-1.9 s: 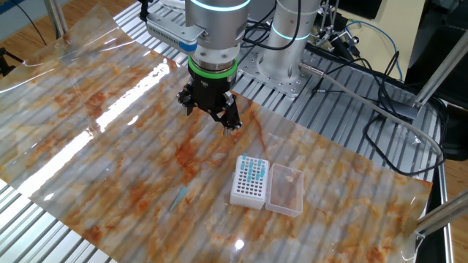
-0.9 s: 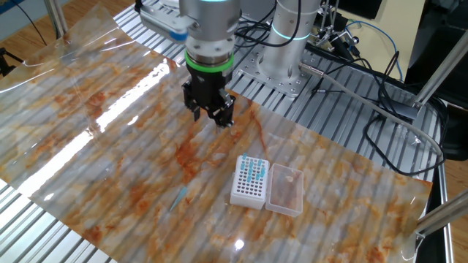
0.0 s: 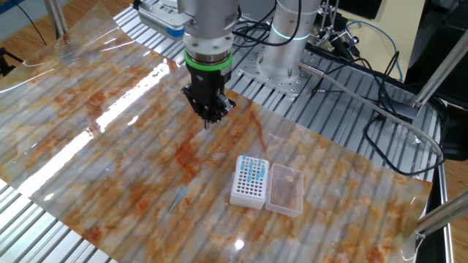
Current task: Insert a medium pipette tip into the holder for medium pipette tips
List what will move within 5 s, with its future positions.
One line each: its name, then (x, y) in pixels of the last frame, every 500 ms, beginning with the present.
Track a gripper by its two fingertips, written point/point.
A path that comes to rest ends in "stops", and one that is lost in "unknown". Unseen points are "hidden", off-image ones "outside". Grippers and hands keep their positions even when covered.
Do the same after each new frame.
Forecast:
black two-finger gripper: (204, 129)/(206, 129) (205, 131)/(207, 132) (205, 139)/(207, 140) (203, 147)/(205, 148) (201, 154)/(203, 155) (200, 160)/(203, 161) (200, 164)/(202, 165) (199, 166)/(201, 167) (198, 168)/(200, 168) (197, 169)/(199, 170) (196, 171)/(198, 172)

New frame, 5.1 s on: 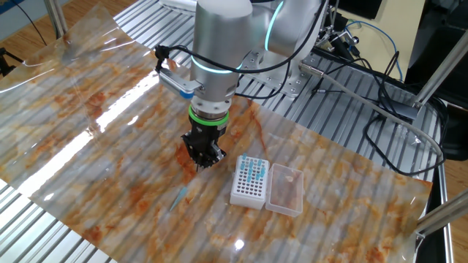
black two-finger gripper: (196, 172)/(198, 172) (194, 172)/(197, 173) (192, 173)/(195, 175) (188, 174)/(195, 178) (185, 176)/(193, 180) stops

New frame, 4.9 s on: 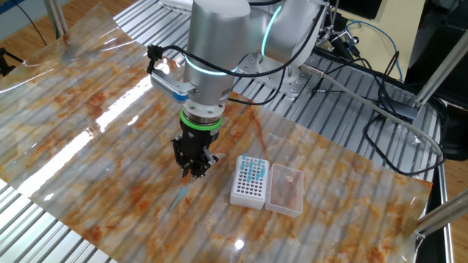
black two-finger gripper: (183, 178)/(190, 181) (183, 178)/(190, 182) (181, 180)/(189, 183) (180, 183)/(188, 186) (179, 184)/(187, 188) stops

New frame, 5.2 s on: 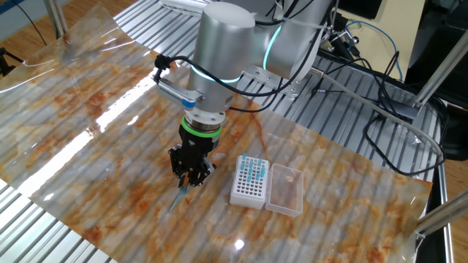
blue pipette tip: (178, 198) (178, 198) (178, 198) (178, 198) (177, 198) (178, 198) (179, 196) (184, 193) (190, 191) (199, 188) (208, 183)
black two-finger gripper: (178, 188)/(186, 191) (178, 188)/(186, 191) (178, 188)/(186, 191) (179, 188)/(185, 191) (181, 189)/(184, 191) (181, 189)/(184, 190) (183, 187)/(186, 188) (187, 183)/(190, 185) (193, 181)/(196, 182) (202, 178)/(205, 180) (211, 175)/(214, 176)

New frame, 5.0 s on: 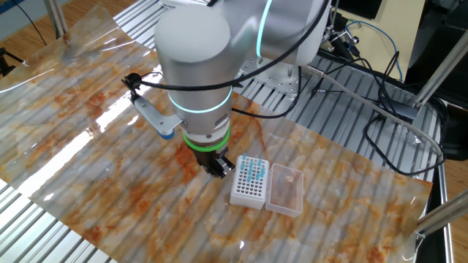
blue pipette tip: (208, 183) (215, 181) (222, 178) (227, 175) (230, 173) (232, 172) (234, 171) (235, 170) (237, 170) stops
black two-finger gripper: (211, 175)/(214, 176) (218, 172)/(221, 174) (227, 169)/(229, 171) (231, 167)/(233, 169) (234, 164)/(237, 166) (236, 163)/(239, 166) (238, 163)/(241, 165) (240, 162)/(242, 164) (242, 162)/(244, 164) stops

